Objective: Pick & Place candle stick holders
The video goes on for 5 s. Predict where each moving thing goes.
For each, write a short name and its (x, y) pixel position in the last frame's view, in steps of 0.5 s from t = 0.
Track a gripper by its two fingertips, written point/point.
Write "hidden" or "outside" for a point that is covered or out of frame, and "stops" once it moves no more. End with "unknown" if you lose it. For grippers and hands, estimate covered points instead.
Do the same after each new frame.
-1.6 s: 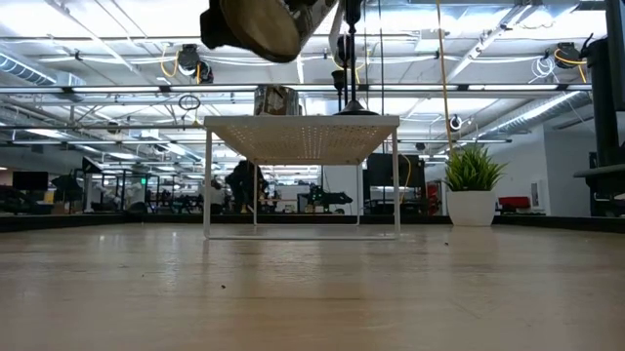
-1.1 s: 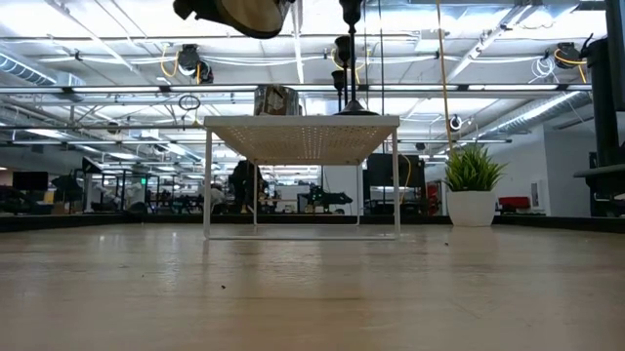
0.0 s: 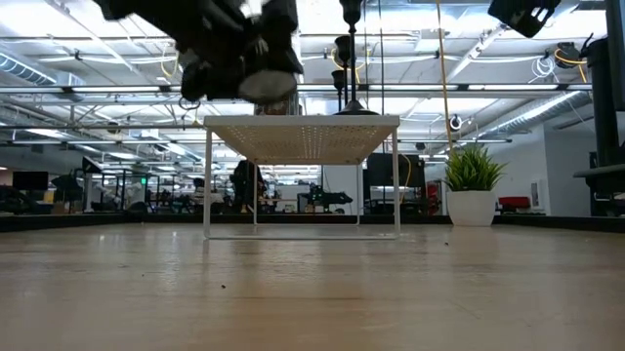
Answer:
striped metallic cylindrical candle holder: (270, 60) (271, 73) (272, 86) stops
robot's left gripper: (264, 95)/(301, 71) (274, 119)/(312, 99) (272, 125)/(310, 109) (272, 126)/(313, 108) (272, 126)/(314, 109) (272, 126)/(314, 110) (272, 122)/(314, 107) (272, 113)/(313, 100) (271, 97)/(311, 83) (272, 82)/(312, 70) (263, 46)/(303, 35)
robot's right gripper: (491, 19)/(491, 19) (466, 37)/(466, 37) stops

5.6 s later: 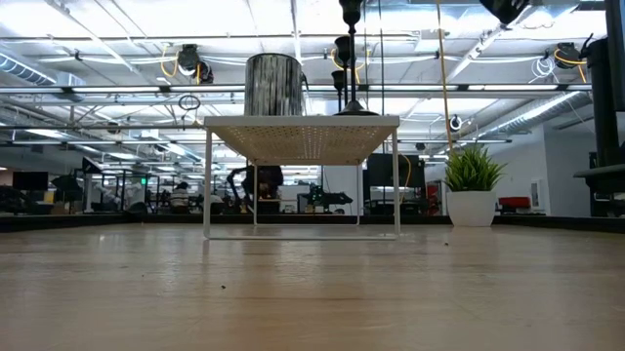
robot's left gripper: outside (192, 32)/outside (191, 37)/(209, 4) (189, 33)/(190, 31) (167, 52)/(167, 51) (165, 78)/(165, 78) (166, 81)/(166, 80) (170, 104)/(170, 103) (169, 115)/(168, 114) (163, 139)/(163, 138) (164, 138)/(164, 136)
robot's right gripper: outside outside outside outside outside (510, 18)/(510, 18) (515, 37)/(515, 37) (520, 62)/(520, 62) (515, 92)/(515, 92) (520, 112)/(520, 112) (521, 112)/(521, 112)

